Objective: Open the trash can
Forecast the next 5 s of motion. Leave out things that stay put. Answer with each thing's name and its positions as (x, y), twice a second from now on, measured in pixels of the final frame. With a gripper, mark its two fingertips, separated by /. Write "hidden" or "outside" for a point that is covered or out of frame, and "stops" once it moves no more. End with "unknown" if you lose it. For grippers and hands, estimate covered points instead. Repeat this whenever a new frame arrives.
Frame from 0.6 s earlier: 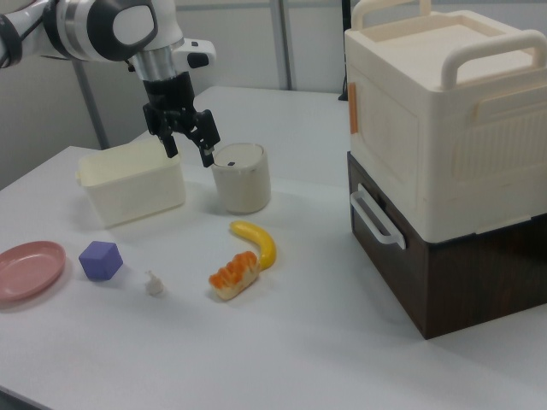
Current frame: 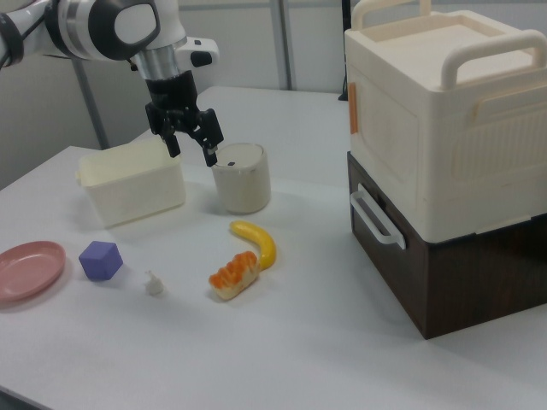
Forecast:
gripper: (214, 163)/(181, 155) (214, 165)/(180, 157) (213, 166)/(179, 158) (213, 166)/(179, 158) (213, 166)/(179, 158) (213, 166)/(179, 158) (212, 166)/(177, 159) (210, 168)/(176, 161) (210, 165)/(187, 159) (219, 148)/(218, 148) (240, 149)/(240, 149)

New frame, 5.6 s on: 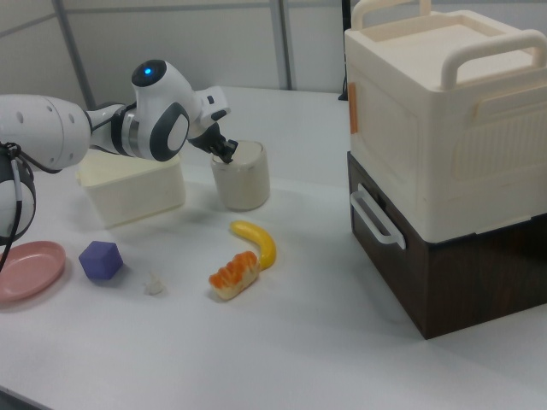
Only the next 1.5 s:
gripper: (231, 160)/(230, 160) (228, 143)/(228, 143) (185, 159)/(170, 156) (187, 163)/(150, 157)

